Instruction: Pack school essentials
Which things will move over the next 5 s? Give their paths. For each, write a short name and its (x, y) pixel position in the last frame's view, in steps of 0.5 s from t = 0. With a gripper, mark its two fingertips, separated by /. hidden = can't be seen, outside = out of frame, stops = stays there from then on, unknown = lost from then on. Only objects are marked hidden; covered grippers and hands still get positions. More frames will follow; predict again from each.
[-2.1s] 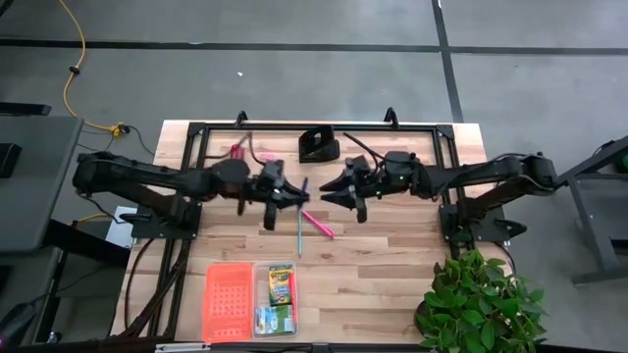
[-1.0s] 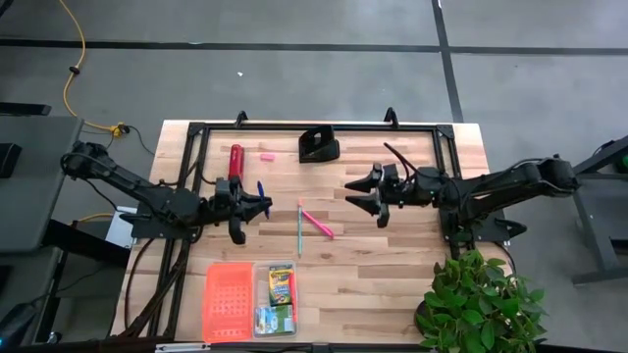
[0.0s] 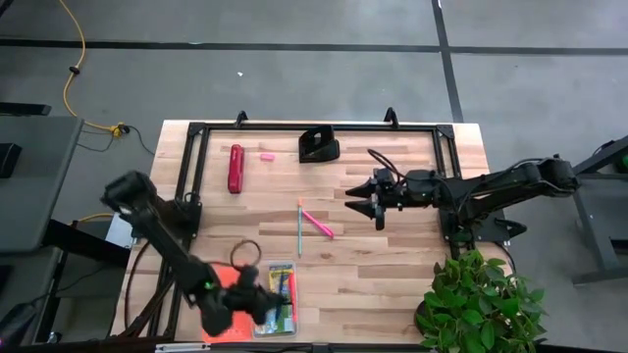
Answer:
blue pen: (280, 298) (286, 307) (291, 307) stops
robot's left gripper: (287, 299)/(287, 300) (290, 310)/(290, 310) (294, 302)/(295, 302) (293, 302)/(296, 302) (291, 302)/(296, 302) (289, 239)/(291, 244) (263, 167)/(262, 175) (270, 174)/(268, 182) stops
robot's right gripper: (344, 204)/(345, 194) (344, 204)/(345, 194) (344, 204)/(345, 195) (344, 204)/(345, 194) (344, 204)/(345, 194) (344, 204)/(344, 194) (344, 193)/(344, 184) (347, 186)/(347, 174) (347, 187)/(348, 174) (319, 198)/(325, 188) (311, 215)/(318, 207)

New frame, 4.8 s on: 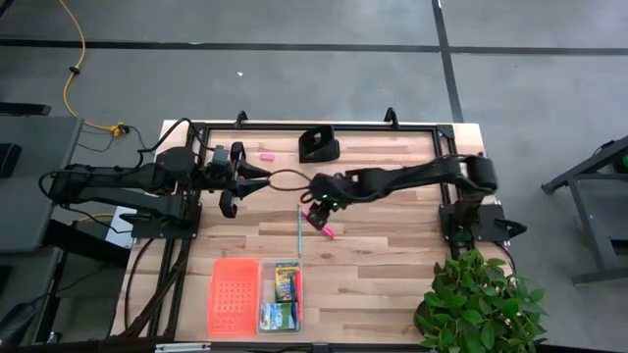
pink highlighter: (317, 224) (317, 224) (317, 224) (317, 224) (318, 224) (336, 220) (352, 211) (337, 201) (330, 189) (320, 184) (306, 187)
robot's left gripper: (271, 175)/(270, 182) (271, 175)/(270, 182) (271, 174)/(270, 182) (271, 174)/(270, 181) (271, 173)/(270, 180) (271, 173)/(270, 181) (271, 174)/(270, 181) (271, 174)/(270, 182) (271, 173)/(270, 180) (271, 172)/(270, 179) (297, 174)/(295, 185)
robot's right gripper: (312, 210)/(318, 201) (314, 219)/(321, 211) (313, 225)/(320, 217) (314, 227)/(319, 221) (317, 226)/(321, 221) (336, 223)/(337, 222) (360, 220)/(361, 220) (330, 192)/(330, 191) (324, 182)/(324, 182) (323, 183)/(323, 182) (295, 193)/(295, 192)

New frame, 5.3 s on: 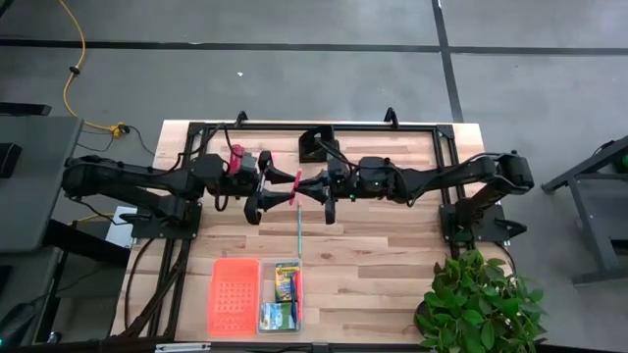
pink highlighter: (295, 187) (295, 189) (295, 191) (295, 192) (278, 186) (265, 186) (261, 192) (263, 228) (267, 280) (276, 307) (283, 305)
robot's left gripper: (298, 179)/(295, 194) (303, 182)/(300, 196) (305, 184)/(303, 193) (304, 186)/(304, 187) (287, 178)/(287, 179) (268, 183)/(268, 184) (267, 188)/(267, 190) (271, 219)/(271, 219) (281, 269)/(281, 270) (285, 294)/(285, 294) (287, 292)/(288, 292)
robot's right gripper: (295, 188)/(295, 188) (295, 193)/(296, 192) (296, 193)/(296, 193) (296, 194)/(296, 193) (316, 184)/(318, 174) (332, 180)/(335, 166) (341, 179)/(342, 167) (340, 183)/(341, 171) stops

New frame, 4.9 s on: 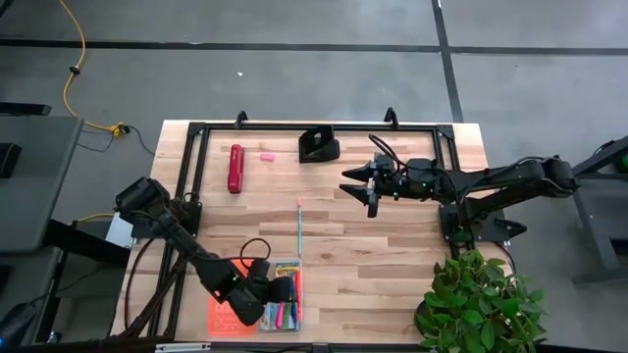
robot's left gripper: (287, 294)/(288, 294) (287, 292)/(290, 292) (276, 288)/(282, 288) (273, 208)/(275, 215) (261, 178)/(259, 186) (268, 177)/(267, 184) (268, 177)/(267, 184) (289, 195)/(293, 198) (297, 222)/(302, 225) (297, 223)/(302, 226) (294, 215)/(300, 217)

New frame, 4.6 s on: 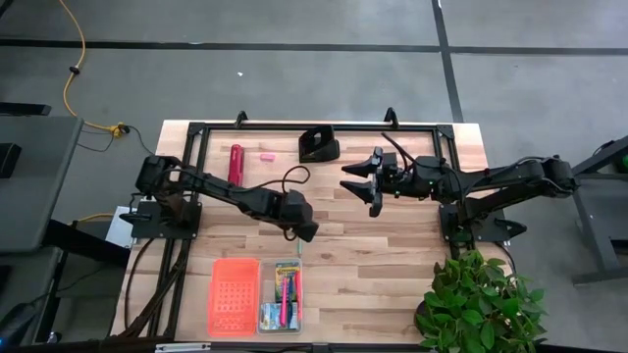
teal pencil: (299, 228) (299, 228) (298, 227) (295, 225) (294, 224) (292, 210) (286, 187) (274, 173) (267, 187) (268, 202) (269, 232)
robot's left gripper: (297, 221)/(302, 225) (296, 214)/(302, 216) (295, 216)/(301, 218) (295, 217)/(299, 218) (297, 217)/(297, 218) (300, 205)/(300, 205) (293, 173)/(293, 173) (276, 164)/(276, 164) (268, 183)/(268, 183) (268, 183)/(268, 183) (273, 223)/(273, 223)

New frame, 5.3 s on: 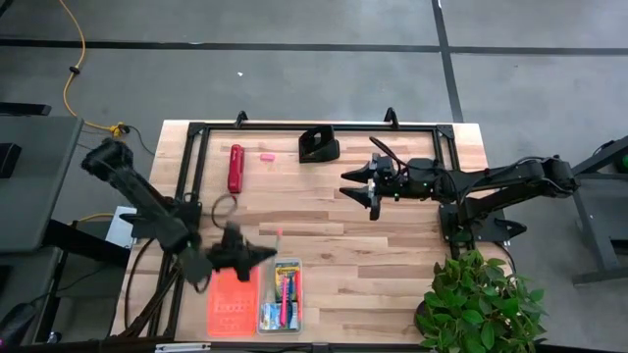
teal pencil: (272, 266) (275, 297) (278, 294) stops
robot's left gripper: (277, 251)/(277, 251) (280, 290)/(280, 290) (280, 279)/(280, 279) (278, 283)/(278, 283) (282, 280)/(282, 280) (281, 281)/(282, 281) (278, 279)/(281, 280) (273, 315)/(273, 315) (271, 316)/(271, 316) (275, 314)/(275, 314) (282, 315)/(282, 315)

